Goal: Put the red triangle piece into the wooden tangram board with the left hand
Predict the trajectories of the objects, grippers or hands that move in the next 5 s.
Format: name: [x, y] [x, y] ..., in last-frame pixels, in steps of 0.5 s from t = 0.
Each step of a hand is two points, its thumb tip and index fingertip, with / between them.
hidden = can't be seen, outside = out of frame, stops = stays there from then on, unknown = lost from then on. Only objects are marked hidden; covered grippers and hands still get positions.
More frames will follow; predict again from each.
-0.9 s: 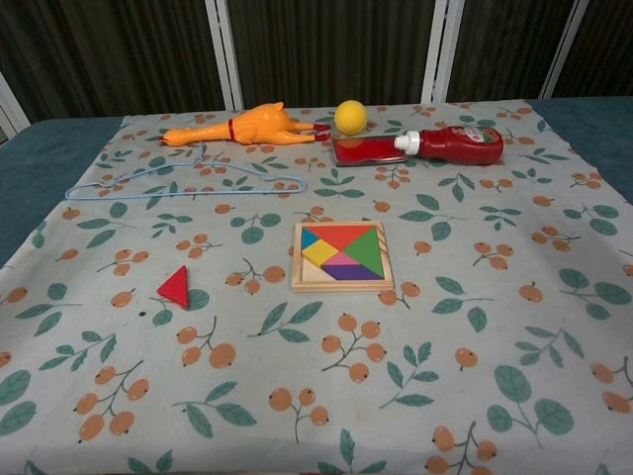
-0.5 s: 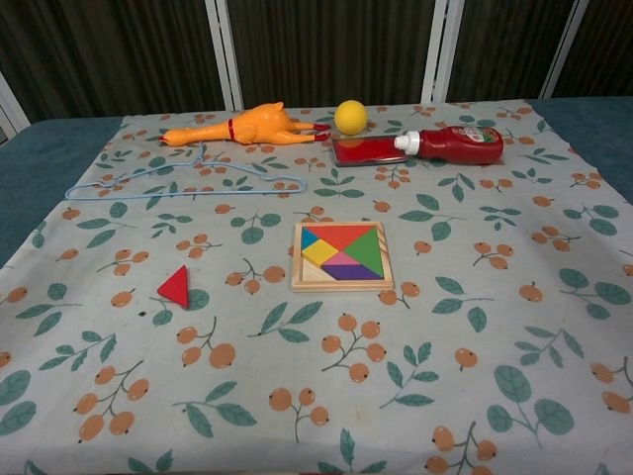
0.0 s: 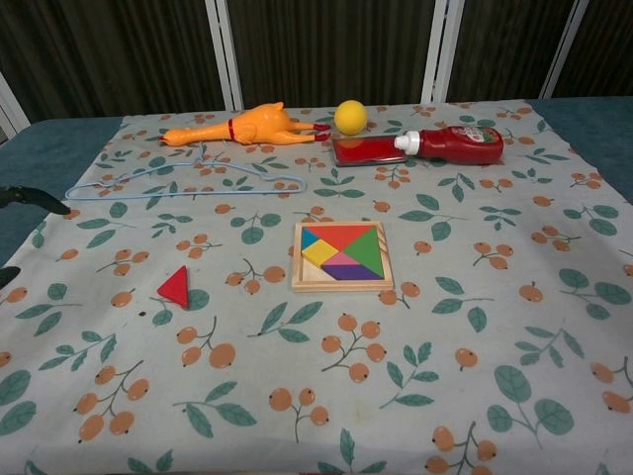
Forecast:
red triangle piece: [176, 287] [176, 287] [176, 287] [176, 287] [176, 287] [170, 289] [182, 266] [218, 260] [269, 267] [302, 259] [308, 265]
left robot hand: [19, 269]/[69, 212] [113, 302]/[154, 255] [142, 309]/[182, 264] [157, 307]/[192, 276] [166, 308]/[196, 282] [164, 303]/[184, 287] [178, 279]/[196, 261] [217, 272]/[231, 255] [270, 279]/[282, 260] [303, 270]/[313, 253] [311, 277]/[320, 260]

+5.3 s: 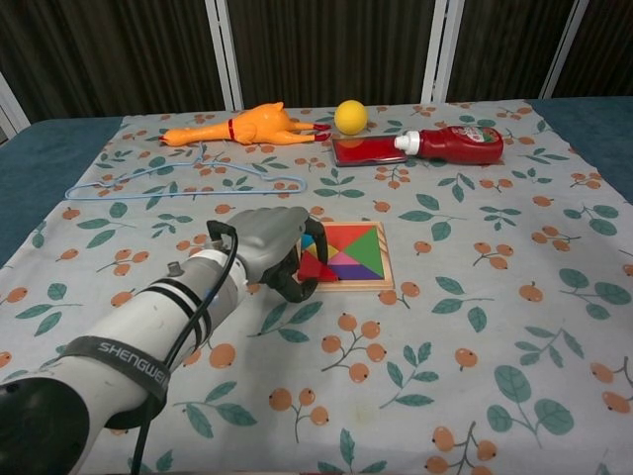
left robot hand: [315, 281]/[324, 263] [313, 281]/[325, 257] [305, 280]/[318, 256] [304, 280]/[317, 258] [304, 282]/[317, 260] [307, 273]/[322, 243] [298, 278]/[313, 249] [286, 287]/[300, 262] [297, 283]/[312, 256] [317, 304]/[332, 278] [312, 307]/[329, 280]

